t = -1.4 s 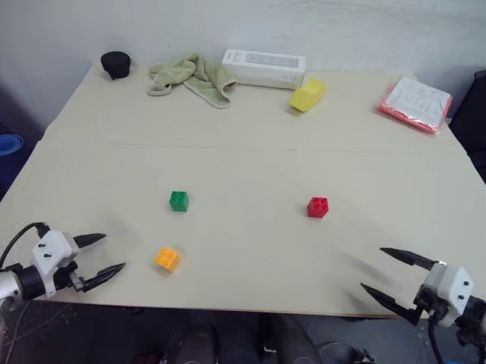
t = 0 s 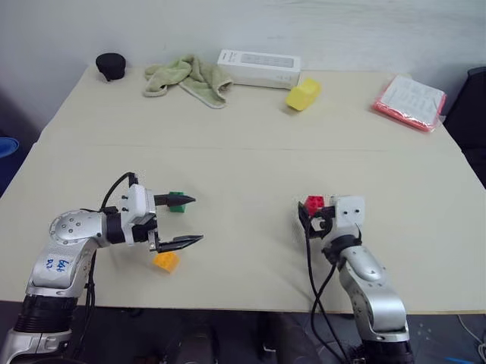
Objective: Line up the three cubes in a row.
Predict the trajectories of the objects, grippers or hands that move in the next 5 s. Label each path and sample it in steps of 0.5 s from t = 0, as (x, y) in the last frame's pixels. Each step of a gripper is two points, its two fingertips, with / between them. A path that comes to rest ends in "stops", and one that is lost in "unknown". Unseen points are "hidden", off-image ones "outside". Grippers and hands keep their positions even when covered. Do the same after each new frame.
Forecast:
red cube: (314, 206) (306, 223) (296, 238) stops
green cube: (177, 202) (177, 202) (177, 202) (177, 202) (180, 200) (181, 200) (180, 202) (229, 213) (249, 241) stops
left gripper: (196, 199)/(204, 237) (194, 202)/(203, 239) (189, 208)/(198, 243) (152, 205)/(165, 237) (120, 200)/(138, 222) (170, 185)/(178, 211) (184, 193)/(189, 212) (232, 206)/(235, 226) (251, 235)/(253, 254) (256, 229)/(257, 259) (246, 188)/(241, 227)
right gripper: (331, 200)/(298, 202) (311, 217)/(295, 227) (293, 228)/(291, 248) (291, 217)/(293, 253) (323, 209)/(309, 247) (326, 202)/(308, 241) (331, 204)/(310, 242) (348, 210)/(327, 249) (353, 214)/(332, 252) stops

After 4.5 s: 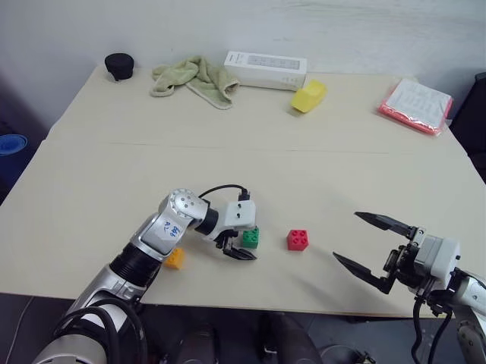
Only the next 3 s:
orange cube: (173, 258) (172, 258) (170, 259) (179, 248) (187, 237) stops
left gripper: (256, 229)/(257, 259) (246, 188)/(241, 227) (117, 213)/(126, 242) (150, 218)/(155, 243) (183, 222)/(185, 244) (195, 227)/(195, 247) (194, 231)/(193, 252)
right gripper: (354, 213)/(332, 252) (353, 214)/(333, 253) (311, 223)/(301, 267) (315, 224)/(304, 267) (320, 224)/(307, 268) (323, 225)/(308, 267) (324, 225)/(310, 268)

